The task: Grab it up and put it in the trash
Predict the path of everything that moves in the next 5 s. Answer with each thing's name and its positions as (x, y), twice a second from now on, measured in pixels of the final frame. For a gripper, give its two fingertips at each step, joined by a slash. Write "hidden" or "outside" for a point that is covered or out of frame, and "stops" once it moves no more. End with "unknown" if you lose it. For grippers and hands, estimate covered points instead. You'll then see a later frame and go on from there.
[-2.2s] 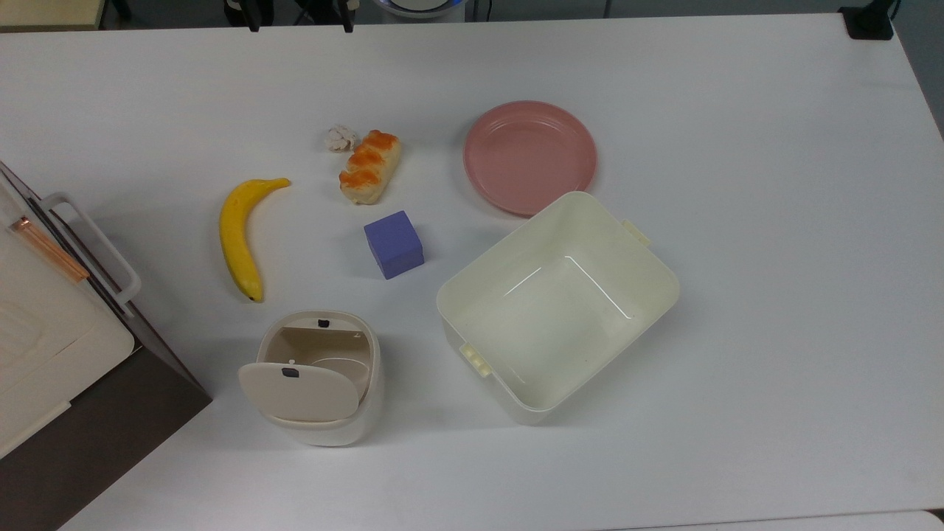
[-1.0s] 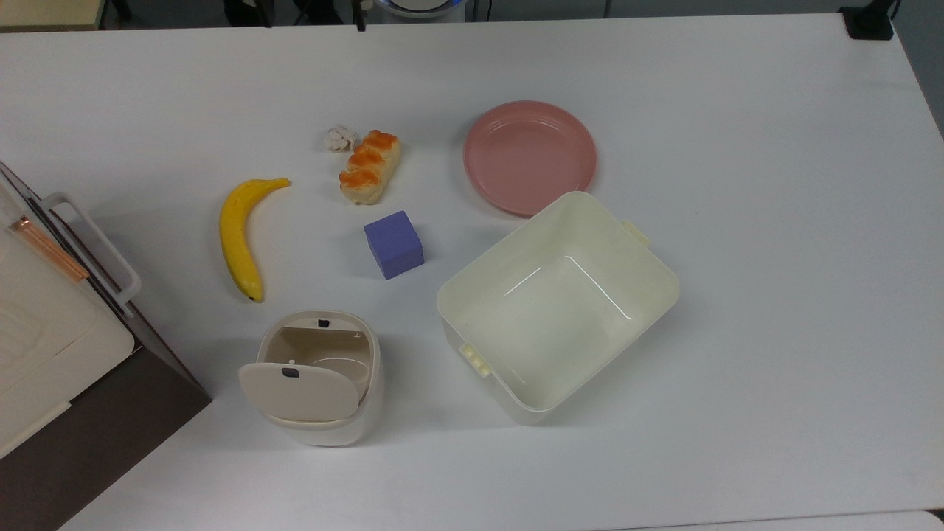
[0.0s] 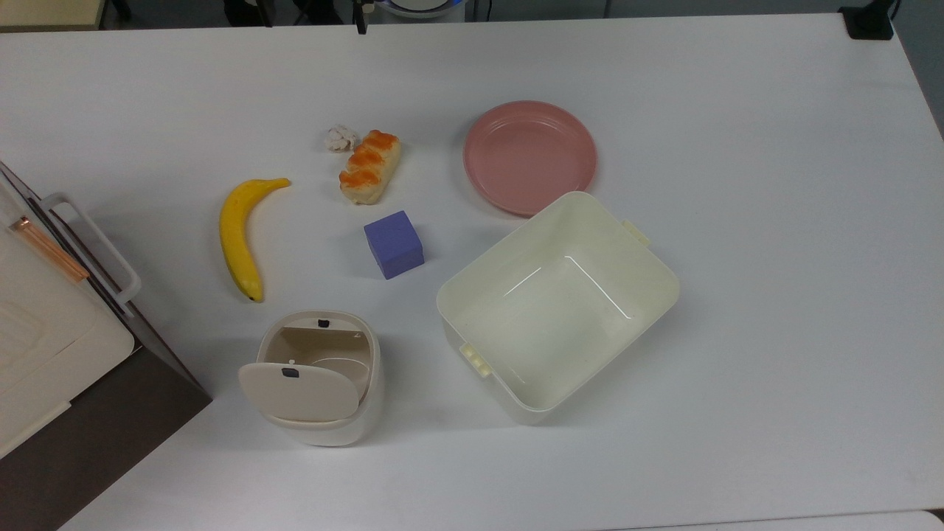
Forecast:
gripper: (274, 22)/(358, 28) (273, 23)/(357, 29) (268, 23)/(353, 29) (263, 28)/(345, 34) (272, 56)/(347, 62) (280, 78)/(349, 82) (283, 103)/(348, 105) (279, 106)/(341, 105) (278, 103)/(337, 101) (288, 108)/(345, 102) (316, 117)/(373, 109)

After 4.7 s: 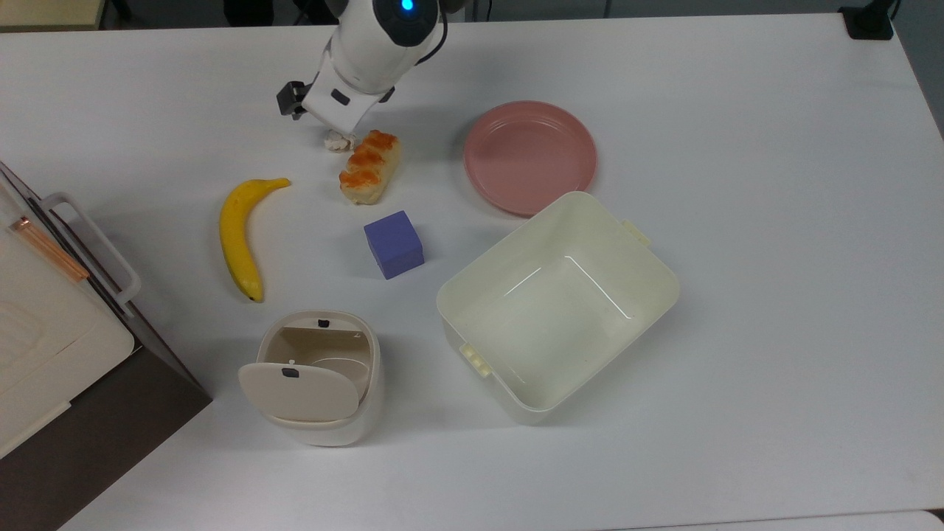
gripper: (298, 112)/(355, 105) (332, 127)/(391, 121) (332, 141)/(391, 141) (324, 125)/(384, 127) (320, 114)/(380, 113) (299, 111)/(358, 109) (293, 110)/(350, 105) (287, 113)/(342, 102) (292, 120)/(345, 108) (291, 130)/(344, 118) (297, 139)/(340, 129)

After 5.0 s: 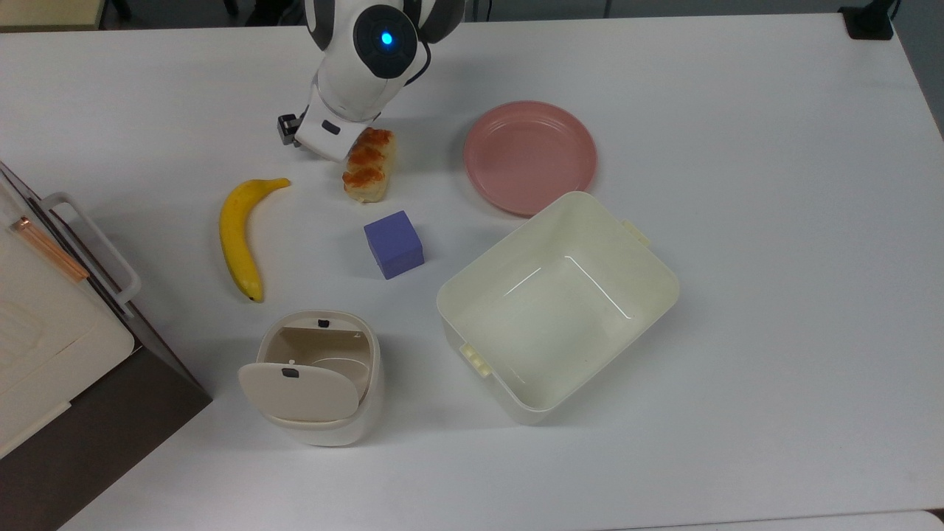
crumpled white paper ball: (339, 146) (341, 155) (340, 156) (338, 157) (337, 160) (328, 163) (323, 165) (320, 167) (310, 167) (307, 176) (296, 208)
gripper: (297, 139)/(339, 129) (319, 137)/(320, 137) (299, 143)/(339, 131) (290, 148)/(344, 133) (292, 151)/(346, 137) (300, 158)/(343, 145) (314, 155)/(325, 151) (308, 155)/(318, 152) (299, 158)/(309, 156) (299, 167)/(310, 165) (287, 203)/(300, 203)

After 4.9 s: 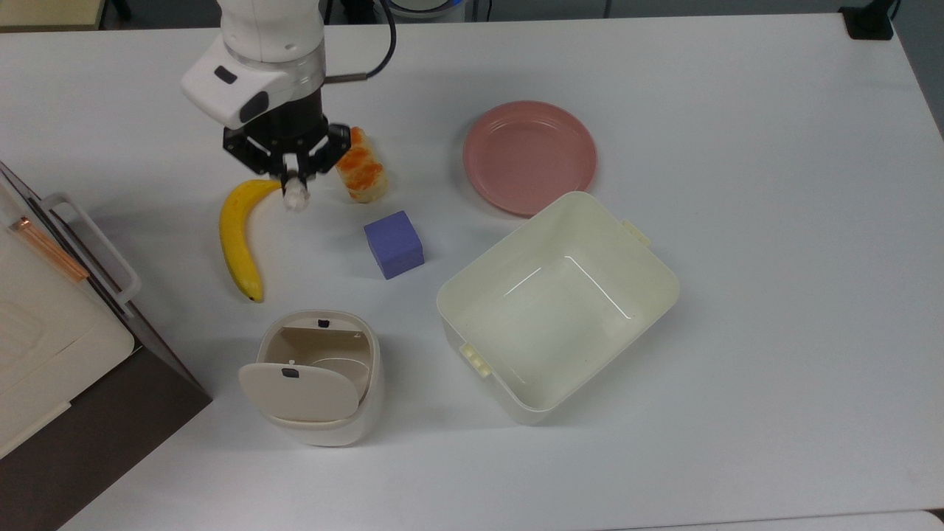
crumpled white paper ball: (295, 193) (302, 279) (302, 293) (312, 317) (313, 346) hidden hidden hidden hidden hidden hidden
gripper: (289, 189)/(302, 189) (297, 281)/(309, 282) (295, 291)/(309, 292) (311, 311)/(325, 312) (310, 344)/(323, 345) (302, 346)/(324, 348) (265, 335)/(346, 339) (243, 279)/(330, 287) (229, 77)/(318, 93) outside outside

